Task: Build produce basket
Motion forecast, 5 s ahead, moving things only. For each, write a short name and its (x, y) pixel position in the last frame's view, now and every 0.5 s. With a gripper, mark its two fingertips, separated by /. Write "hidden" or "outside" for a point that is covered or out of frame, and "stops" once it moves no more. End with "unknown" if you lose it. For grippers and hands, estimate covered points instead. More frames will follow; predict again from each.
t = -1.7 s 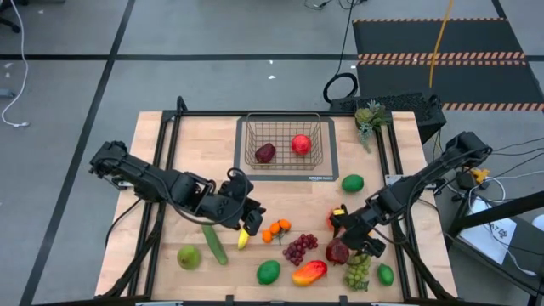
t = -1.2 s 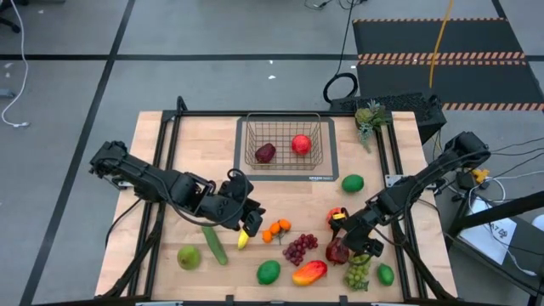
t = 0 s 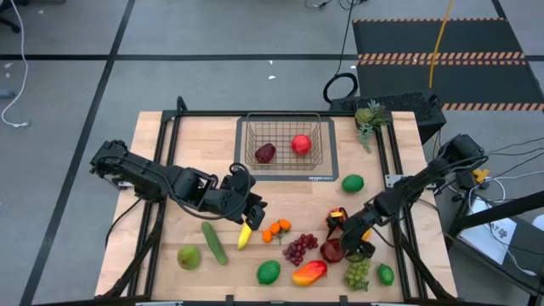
dark red apple: (332, 251) (329, 250) (327, 245) (324, 229) (322, 195) (334, 173) (348, 162) (361, 162) (364, 177) stops
robot's left gripper: (262, 198)/(267, 204) (262, 198)/(267, 204) (262, 197)/(267, 203) (264, 189)/(269, 195) (262, 182)/(266, 188) (259, 172)/(262, 180) (259, 171)/(262, 178) (259, 167)/(262, 174) (259, 161)/(263, 168) stops
robot's right gripper: (344, 256)/(327, 240) (339, 256)/(325, 240) (334, 255)/(324, 237) (330, 240)/(324, 224) (321, 207)/(317, 196) (341, 177)/(330, 166) (346, 172)/(336, 158) (363, 174)/(350, 156) (367, 198)/(351, 174) (363, 199)/(356, 169) (365, 196)/(358, 166)

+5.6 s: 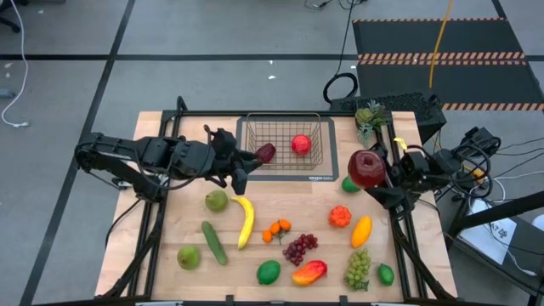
dark red apple: (367, 169) (366, 168) (363, 162) (360, 143) (338, 125) (303, 114) (286, 125) (290, 136) (294, 144) (297, 151) (300, 156)
robot's left gripper: (259, 156)/(264, 162) (264, 160)/(268, 166) (265, 161)/(270, 167) (265, 163)/(270, 169) (262, 154)/(266, 160) (250, 143)/(254, 150) (236, 146)/(241, 152) (230, 138)/(235, 144) (230, 137)/(235, 142) (231, 143)/(236, 148) (232, 157)/(237, 162)
robot's right gripper: (366, 187)/(355, 161) (370, 182)/(352, 165) (366, 177)/(350, 161) (358, 153)/(351, 141) (338, 122)/(345, 109) (294, 124)/(302, 115) (279, 135)/(288, 128) (288, 147)/(299, 142) (294, 156)/(306, 150) (295, 160)/(307, 149) (298, 158)/(309, 145)

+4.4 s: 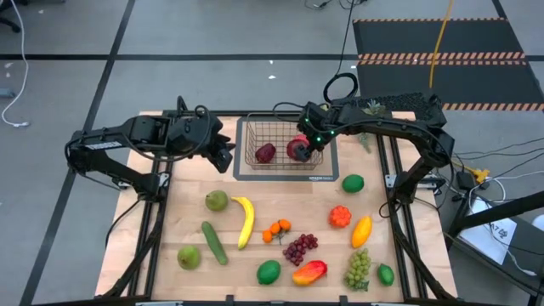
robot's left gripper: (231, 140)/(236, 146) (232, 154)/(237, 159) (240, 166)/(244, 171) (239, 173)/(244, 179) (231, 183)/(237, 187) (213, 212)/(221, 212) (205, 203)/(213, 204) (204, 198)/(212, 199) (205, 197)/(213, 198) stops
robot's right gripper: (295, 158)/(308, 149) (297, 159)/(309, 147) (301, 154)/(311, 140) (308, 152)/(318, 139) (322, 165)/(329, 149) (340, 179)/(344, 162) (343, 174)/(347, 157) (339, 175)/(345, 158) stops

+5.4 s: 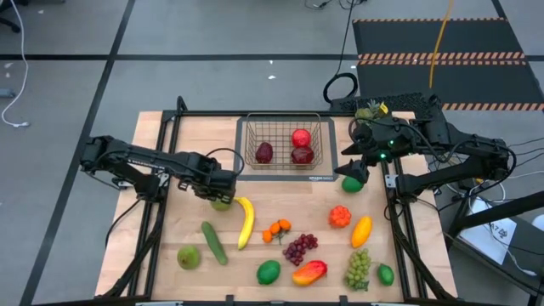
green pear: (220, 201) (236, 186) (252, 155) (264, 139) (272, 131) (278, 125) (287, 109) (287, 107) (280, 124) (281, 135) (279, 141)
robot's left gripper: (212, 196)/(212, 196) (223, 182)/(223, 182) (233, 148)/(234, 148) (246, 131)/(246, 131) (249, 122)/(249, 122) (257, 121)/(257, 122) (264, 102)/(264, 103) (273, 98)/(274, 99) (266, 117)/(267, 117) (270, 127)/(270, 127) (273, 128)/(273, 128)
robot's right gripper: (334, 170)/(341, 154) (333, 160)/(344, 145) (332, 155)/(345, 142) (332, 152)/(345, 137) (333, 154)/(344, 135) (334, 155)/(344, 134) (335, 154)/(346, 135) (332, 136)/(347, 120) (332, 129)/(347, 119) stops

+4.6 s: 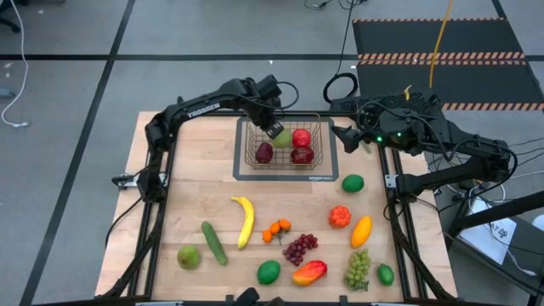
green pear: (281, 137) (279, 142) (276, 147) stops
robot's left gripper: (271, 128)/(271, 128) (272, 129)/(273, 130) (268, 131)/(273, 135) (266, 116)/(272, 120) (234, 151)/(237, 152) (218, 209)/(219, 209) (191, 251)/(195, 251) (175, 263)/(186, 265) (175, 261)/(185, 264) (180, 260)/(186, 263) (184, 259)/(185, 260)
robot's right gripper: (331, 127)/(347, 116) (331, 127)/(347, 116) (331, 127)/(347, 116) (329, 136)/(342, 121) (332, 162)/(337, 142) (336, 172)/(336, 149) (335, 170)/(336, 149) (328, 150)/(329, 135) (328, 138)/(328, 126) (325, 137)/(326, 124) (321, 137)/(323, 125)

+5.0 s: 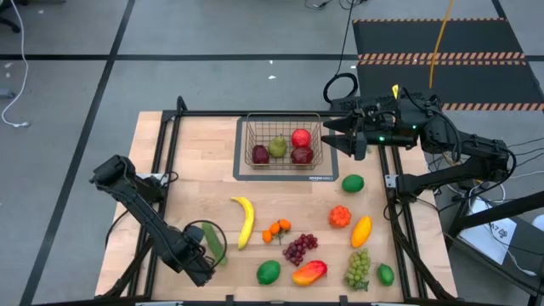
green pear: hidden hidden (207, 212) (239, 184) (270, 138) (282, 116) stops
robot's left gripper: (184, 259)/(185, 260) (187, 243)/(188, 243) (195, 210)/(195, 210) (225, 184)/(226, 184) (260, 143)/(260, 143) (260, 117)/(260, 117) (260, 116)/(260, 116) (260, 115)/(260, 115) (260, 115)/(260, 115) (260, 109)/(260, 109) (262, 114)/(262, 114)
robot's right gripper: (321, 137)/(323, 125) (321, 138)/(323, 124) (322, 148)/(326, 131) (328, 155)/(331, 134) (337, 153)/(341, 132) (335, 143)/(343, 129) (334, 139)/(343, 130) (331, 140)/(341, 131) (328, 141)/(339, 132) (329, 143)/(338, 131) (331, 152)/(337, 136)

